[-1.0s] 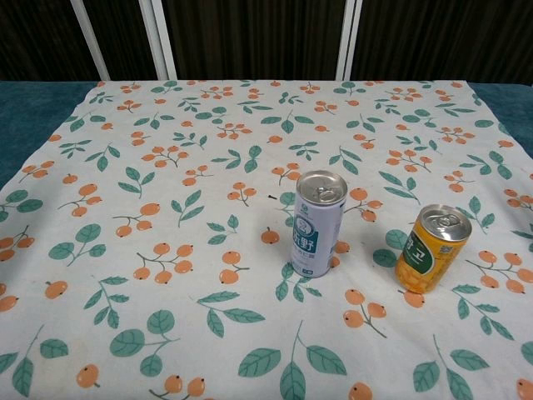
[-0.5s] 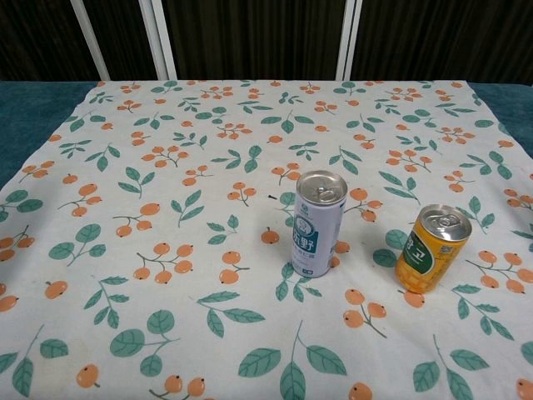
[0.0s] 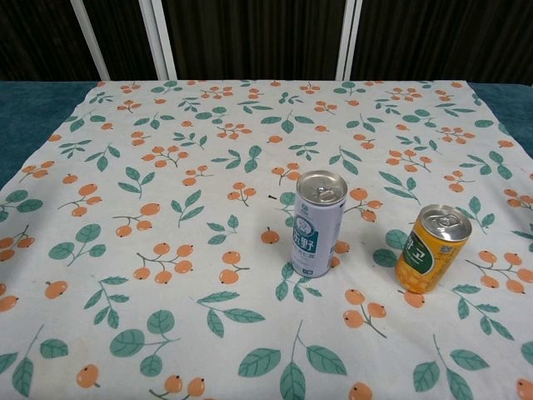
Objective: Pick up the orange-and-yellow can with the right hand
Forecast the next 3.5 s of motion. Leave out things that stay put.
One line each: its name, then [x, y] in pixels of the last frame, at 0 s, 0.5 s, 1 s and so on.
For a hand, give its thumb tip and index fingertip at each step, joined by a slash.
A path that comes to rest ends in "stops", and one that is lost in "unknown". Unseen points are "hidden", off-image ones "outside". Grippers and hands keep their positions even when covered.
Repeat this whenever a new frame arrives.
orange-and-yellow can: [432, 248] [432, 248] [432, 248] [432, 248] [432, 248] [434, 251] [449, 223] [481, 147]
black robot hand: outside outside outside [466, 265]/[417, 164] [436, 264]/[392, 186] [434, 260]/[400, 210] [450, 229]/[423, 195] [486, 146]/[460, 116]

